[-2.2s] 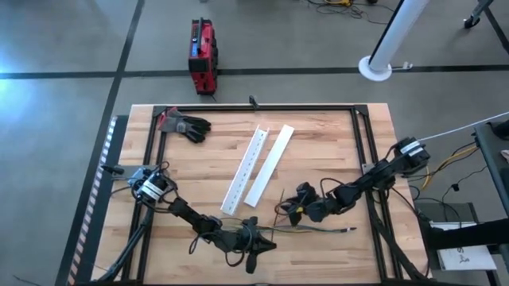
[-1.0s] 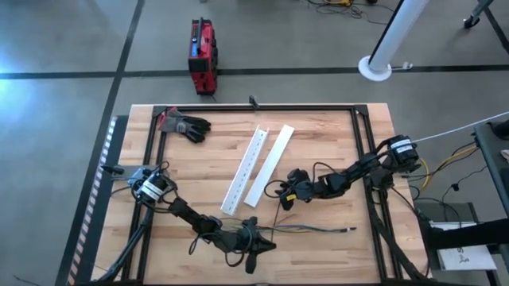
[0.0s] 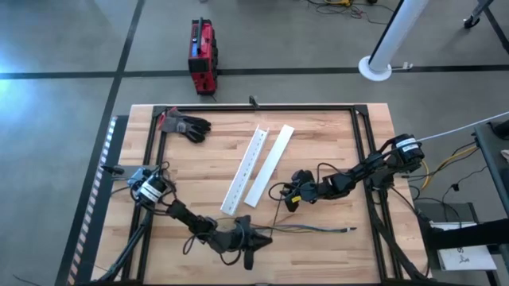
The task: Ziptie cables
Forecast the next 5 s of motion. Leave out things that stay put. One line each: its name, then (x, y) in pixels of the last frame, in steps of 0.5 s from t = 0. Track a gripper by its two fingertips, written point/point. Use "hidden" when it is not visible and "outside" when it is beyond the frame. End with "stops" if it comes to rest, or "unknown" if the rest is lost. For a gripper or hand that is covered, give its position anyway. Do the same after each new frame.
black zip tie: (276, 214) (276, 216) (276, 216) (275, 215) (274, 215) (274, 215) (267, 216) (263, 218) stops
right gripper: (282, 190)/(280, 193) (282, 191)/(280, 193) (282, 191)/(280, 193) (275, 198)/(274, 200) (274, 207)/(274, 209) (275, 209)/(274, 211) (266, 207)/(265, 210) (261, 201)/(260, 204) (260, 194)/(259, 196) (259, 195)/(258, 197) (257, 200)/(256, 203)

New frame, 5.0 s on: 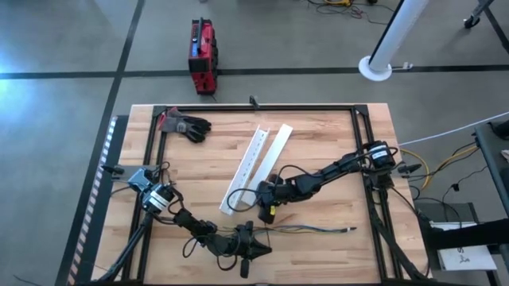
black zip tie: (265, 221) (265, 221) (266, 222) (265, 227) (266, 236) (268, 242) stops
left gripper: (272, 249)/(272, 251) (272, 249)/(272, 251) (272, 249)/(272, 251) (268, 248)/(268, 251) (264, 244)/(264, 246) (263, 242)/(263, 244) (264, 245)/(264, 247) stops
right gripper: (257, 200)/(256, 203) (255, 200)/(254, 203) (256, 199)/(255, 202) (256, 203)/(256, 205) (264, 214)/(264, 217) (270, 227)/(270, 230) (266, 234)/(266, 236) (266, 236)/(266, 239) (264, 237)/(264, 239) (263, 238)/(263, 240) (262, 242)/(262, 245)

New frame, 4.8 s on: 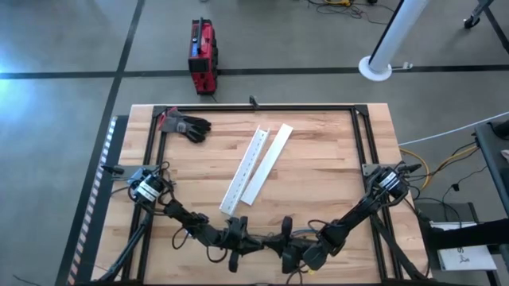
black zip tie: (267, 243) (267, 242) (267, 241) (264, 244) (261, 250) (256, 252) stops
left gripper: (265, 245)/(265, 248) (268, 244)/(268, 247) (271, 243)/(271, 245) (268, 246)/(268, 248) (260, 252)/(259, 255) (253, 258)/(253, 260) stops
right gripper: (262, 240)/(262, 242) (264, 246)/(264, 248) (266, 251)/(266, 254) (266, 256)/(266, 259) (264, 261)/(265, 264) (260, 259)/(261, 261) (258, 263)/(259, 265) (255, 259)/(256, 261) (254, 257)/(255, 259) stops

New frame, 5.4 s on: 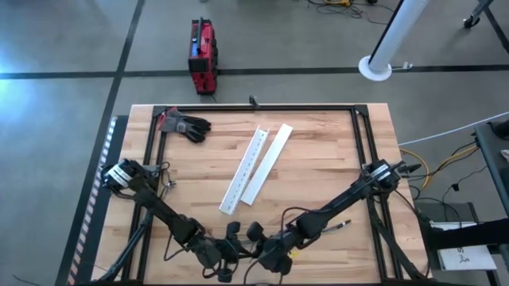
black zip tie: (253, 253) (254, 253) (253, 250) (252, 248) (251, 247) (250, 247) (249, 247) (249, 248) (248, 247) (249, 244) (249, 243)
left gripper: (253, 254)/(252, 257) (246, 259)/(244, 265) (247, 250)/(246, 262) (251, 244)/(252, 258) (253, 243)/(254, 253) (252, 244)/(252, 248) (249, 247)/(250, 250) (246, 250)/(247, 253) (245, 249)/(247, 253) (248, 240)/(251, 249) (249, 235)/(254, 243)
right gripper: (253, 254)/(254, 257) (254, 252)/(255, 255) (253, 248)/(254, 250) (252, 245)/(253, 248) (252, 244)/(253, 246) (252, 243)/(253, 245) (252, 243)/(253, 245) (253, 243)/(254, 245) (253, 243)/(254, 245) (252, 240)/(253, 242) (251, 238)/(252, 240)

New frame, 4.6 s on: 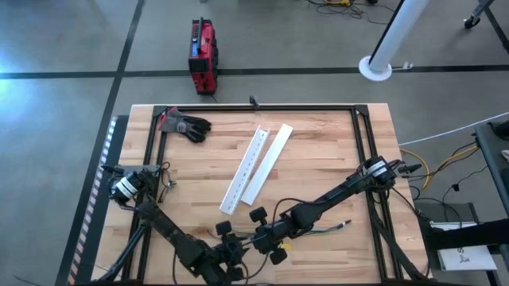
left gripper: (248, 238)/(251, 248) (250, 234)/(254, 242) (251, 234)/(254, 240) (254, 236)/(255, 239) (252, 235)/(253, 238) (247, 239)/(249, 245) (247, 235)/(252, 242) (251, 234)/(254, 240) (254, 235)/(255, 238) (254, 235)/(255, 238) (250, 238)/(251, 241)

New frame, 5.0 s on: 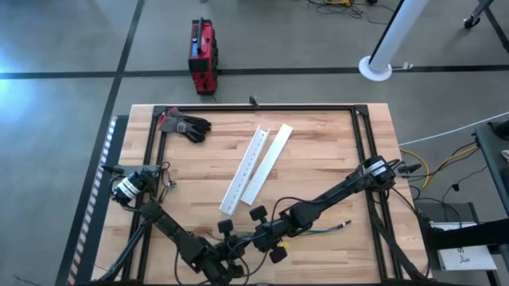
black zip tie: (249, 240) (246, 241) (239, 243) (232, 247) (229, 248) (226, 249) (225, 249) stops
multicolored cable bundle: (280, 232) (280, 232) (280, 233) (278, 235) (272, 236) (267, 237) (267, 237) (266, 237) (265, 234) stops
left gripper: (250, 238)/(251, 241) (242, 241)/(243, 244) (224, 247)/(225, 249) (211, 254)/(211, 257) stops
right gripper: (251, 237)/(252, 239) (252, 235)/(253, 238) (252, 235)/(253, 237) (251, 234)/(252, 237) (247, 234)/(249, 237) (247, 234)/(248, 238) (260, 235)/(262, 242) (262, 235)/(264, 240) (258, 233)/(260, 237) (258, 231)/(259, 235) (267, 228)/(268, 242)

